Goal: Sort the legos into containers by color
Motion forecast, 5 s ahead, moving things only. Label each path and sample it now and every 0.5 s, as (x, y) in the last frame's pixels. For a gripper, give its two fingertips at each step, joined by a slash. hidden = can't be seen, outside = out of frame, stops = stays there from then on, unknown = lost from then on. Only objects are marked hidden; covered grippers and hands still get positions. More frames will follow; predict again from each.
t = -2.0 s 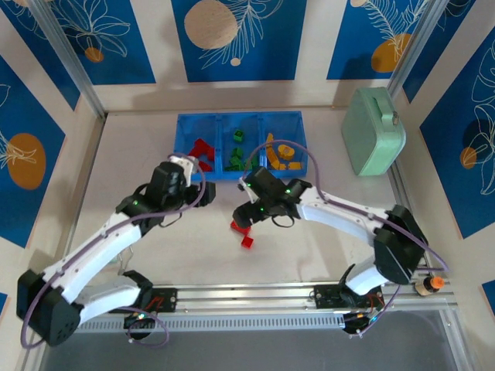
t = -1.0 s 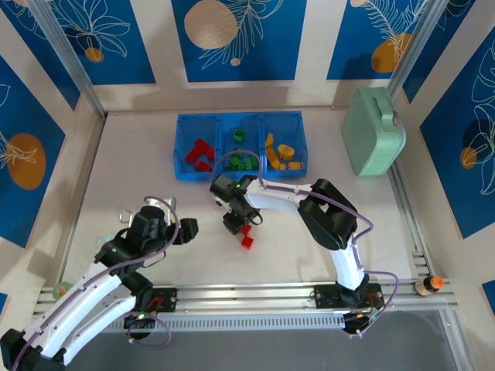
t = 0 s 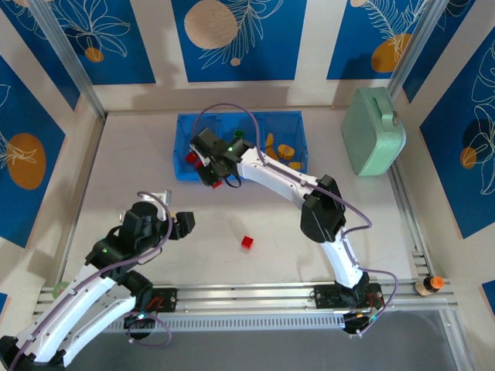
long red lego brick: (212, 181) (204, 165) (203, 160) (202, 161) (201, 162) (200, 162) (200, 162) hidden hidden hidden (199, 163)
robot's left gripper: (173, 214)/(192, 215) (173, 214)/(192, 215) (176, 218)/(195, 220) (200, 223)/(220, 231) (231, 224)/(250, 235) (240, 233)/(255, 243) (242, 238)/(250, 243) (230, 200)/(238, 202) (208, 155)/(217, 156) (198, 149)/(207, 149) (187, 142)/(208, 141)
robot's right gripper: (209, 177)/(215, 173) (203, 161)/(209, 158) (191, 145)/(210, 137) (212, 145)/(235, 136) (261, 184)/(286, 179) (278, 195)/(303, 195) (287, 199)/(312, 201) (293, 205)/(317, 208) (298, 210)/(322, 214) stops

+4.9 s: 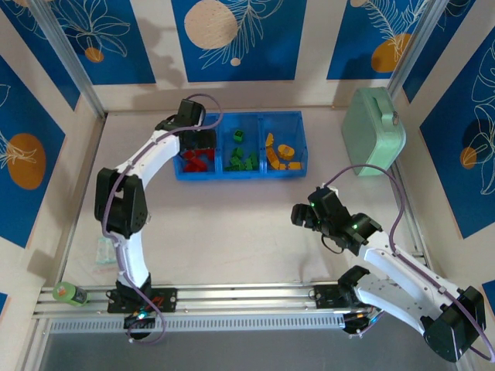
robot's left gripper: (190, 143)/(210, 141) (172, 139)/(195, 137) (153, 151)/(179, 150) (139, 175)/(169, 174) (137, 191)/(168, 191) (131, 200)/(162, 199) (134, 206)/(164, 206) (135, 206)/(165, 206) (135, 205)/(165, 206) (128, 205)/(159, 203) (126, 201)/(156, 196)
robot's right gripper: (300, 212)/(325, 216) (298, 196)/(325, 197) (291, 173)/(321, 168) (295, 179)/(325, 172) (307, 190)/(338, 184) (318, 204)/(349, 201) (317, 210)/(346, 208) (314, 210)/(344, 207) (319, 207)/(350, 205) (328, 199)/(357, 201) (324, 196)/(353, 198)

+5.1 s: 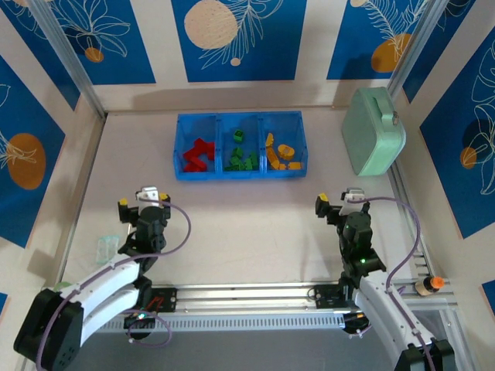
robot's left gripper: (126, 200)/(156, 195) (124, 197)/(154, 191) (123, 195)/(152, 189) (123, 189)/(152, 182) (125, 189)/(154, 182) (128, 187)/(157, 182) (140, 182)/(169, 181) (143, 180)/(171, 180) (142, 174)/(169, 173) (140, 178)/(167, 178) (141, 178)/(168, 178)
robot's right gripper: (326, 195)/(354, 197) (324, 194)/(353, 195) (322, 191)/(350, 193) (321, 184)/(349, 185) (327, 179)/(354, 181) (322, 182)/(348, 183) (316, 179)/(342, 178) (312, 172)/(339, 171) (319, 171)/(344, 172) stops

